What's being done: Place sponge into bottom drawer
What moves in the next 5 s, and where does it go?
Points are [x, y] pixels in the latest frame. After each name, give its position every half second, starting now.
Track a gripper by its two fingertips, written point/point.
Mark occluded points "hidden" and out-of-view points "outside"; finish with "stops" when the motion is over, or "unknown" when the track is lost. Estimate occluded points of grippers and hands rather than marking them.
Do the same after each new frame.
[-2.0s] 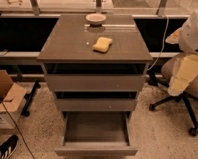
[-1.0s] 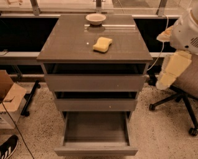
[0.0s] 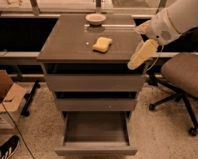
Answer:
yellow sponge: [102, 44] [102, 44] [102, 44] [102, 44] [102, 44] [102, 44] [102, 44] [104, 44] [107, 45] [112, 47] [117, 52]
robot gripper: [131, 66]/[136, 29] [125, 63]/[130, 29] [117, 60]/[125, 28] [107, 55]/[118, 27] [99, 52]/[111, 27] [96, 53]/[107, 30] [92, 53]/[103, 33] [94, 52]/[103, 36] [99, 50]/[105, 39] [104, 51]/[109, 42] [109, 57]/[114, 47]

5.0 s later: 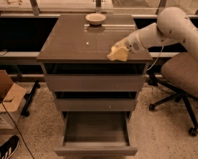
yellow sponge: [117, 52] [120, 67] [119, 78] [115, 87] [112, 95] [108, 104] [103, 112] [103, 117] [99, 120] [98, 123] [97, 126]
robot gripper: [109, 57]/[114, 47] [112, 74]/[117, 62] [111, 85]/[115, 72] [108, 93]/[112, 81] [105, 101]/[109, 89] [101, 109]/[105, 98] [97, 117]/[101, 107] [97, 122]/[101, 112] [94, 125]/[98, 116] [93, 128]/[97, 119] [92, 131]/[96, 121]

